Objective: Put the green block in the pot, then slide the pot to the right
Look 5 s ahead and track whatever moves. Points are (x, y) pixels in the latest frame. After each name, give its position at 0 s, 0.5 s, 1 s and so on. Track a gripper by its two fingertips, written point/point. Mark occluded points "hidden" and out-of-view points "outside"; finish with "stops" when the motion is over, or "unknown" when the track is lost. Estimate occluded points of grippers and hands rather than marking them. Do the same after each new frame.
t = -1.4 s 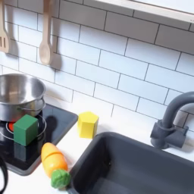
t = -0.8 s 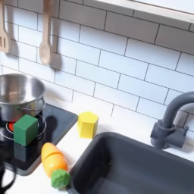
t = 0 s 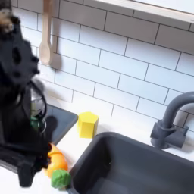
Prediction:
black robot gripper: (25, 186)/(0, 167) (30, 164)/(1, 147) (34, 142)/(2, 126) (35, 132)/(3, 118) (35, 130)/(4, 117) (35, 129)/(5, 117) (40, 132)/(11, 119) (41, 137)/(12, 124) (41, 142)/(12, 128) (40, 145)/(13, 132) (38, 144)/(15, 133)

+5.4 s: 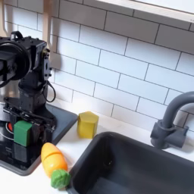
green block: (26, 131) (25, 121) (24, 104) (20, 79) (15, 71) (11, 72) (8, 82) (9, 92) (11, 97) (11, 97) (12, 100)
black robot gripper: (34, 143)/(17, 135) (35, 133)/(17, 125) (35, 115)/(16, 107) (32, 89)/(12, 82) (26, 80)/(7, 73) (22, 81)/(3, 74) (20, 85)/(1, 77) (21, 87)/(0, 78) (21, 94)/(0, 83) (20, 102)/(0, 91) (22, 108)/(0, 97)

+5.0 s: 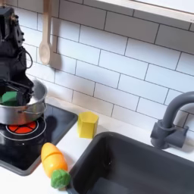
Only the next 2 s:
green block: (12, 100) (14, 104) (16, 107) (18, 111) (20, 115)
silver metal pot: (18, 100) (21, 105) (23, 108) (25, 112) (27, 116)
black robot gripper: (22, 108)/(0, 97) (24, 112)/(1, 100) (27, 114)/(4, 102) (30, 118)/(7, 106) (34, 123)/(11, 111)

